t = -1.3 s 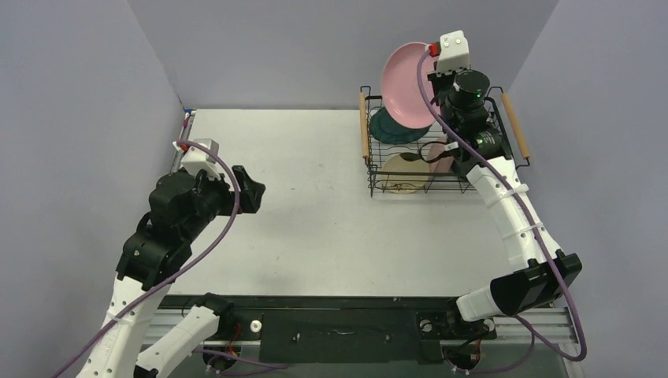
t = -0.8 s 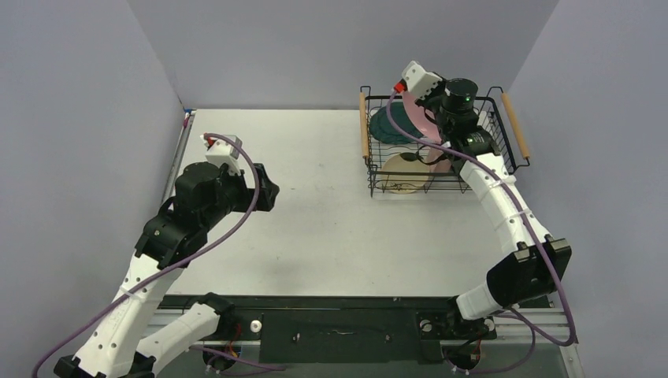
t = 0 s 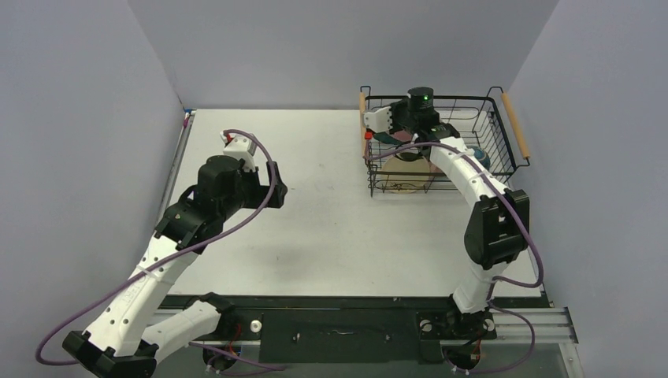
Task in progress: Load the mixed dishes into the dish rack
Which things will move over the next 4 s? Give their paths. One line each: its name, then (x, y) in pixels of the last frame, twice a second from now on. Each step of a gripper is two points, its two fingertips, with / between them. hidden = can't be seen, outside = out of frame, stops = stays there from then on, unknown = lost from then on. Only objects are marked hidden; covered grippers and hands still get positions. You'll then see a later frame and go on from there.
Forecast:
robot's right gripper: (405, 102)/(405, 102) (394, 110)/(394, 110) (389, 117)/(389, 116) (387, 123)/(386, 119) (388, 132)/(387, 129) (389, 132)/(391, 118) (392, 128)/(401, 103) (408, 126)/(432, 106) (440, 157)/(471, 158)

